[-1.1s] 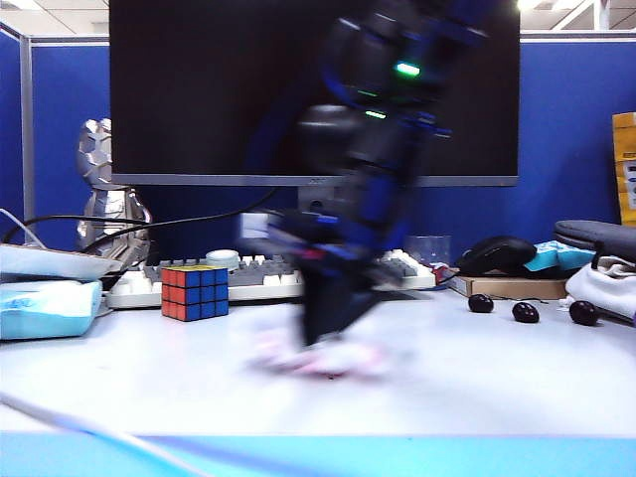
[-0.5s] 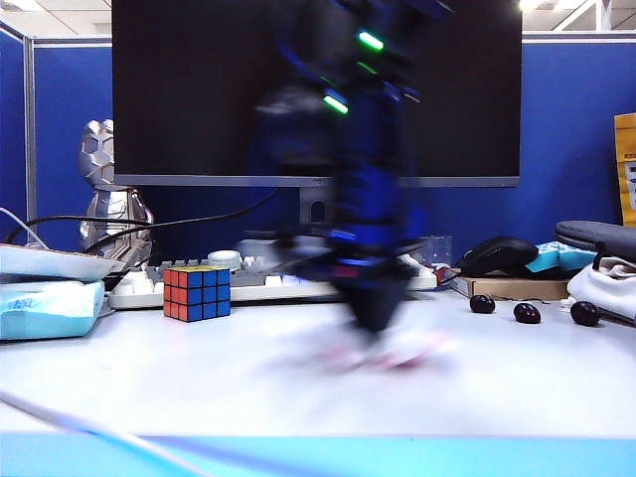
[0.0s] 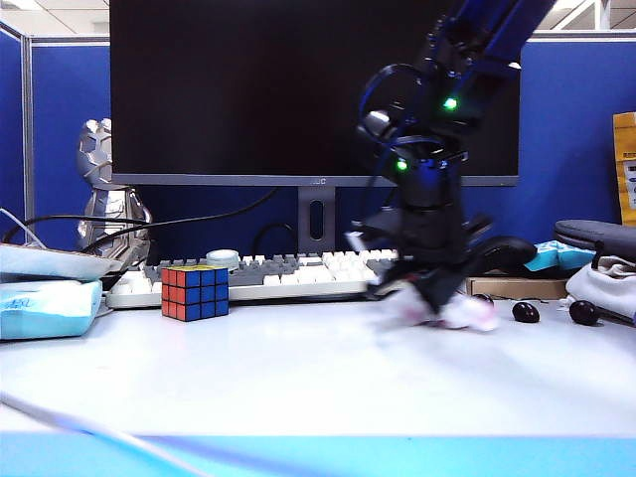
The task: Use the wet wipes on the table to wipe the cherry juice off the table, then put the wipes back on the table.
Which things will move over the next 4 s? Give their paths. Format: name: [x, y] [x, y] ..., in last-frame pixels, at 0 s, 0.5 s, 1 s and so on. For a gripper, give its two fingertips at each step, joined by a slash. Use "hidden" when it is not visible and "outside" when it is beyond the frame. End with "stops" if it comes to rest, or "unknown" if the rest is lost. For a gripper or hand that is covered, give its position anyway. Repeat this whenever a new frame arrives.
white wet wipe with pink stains: [439, 309] [417, 304] stops
robot's right gripper: [434, 316]/[436, 314] [407, 270]/[421, 264] [399, 129]/[401, 129] outside outside outside outside outside outside

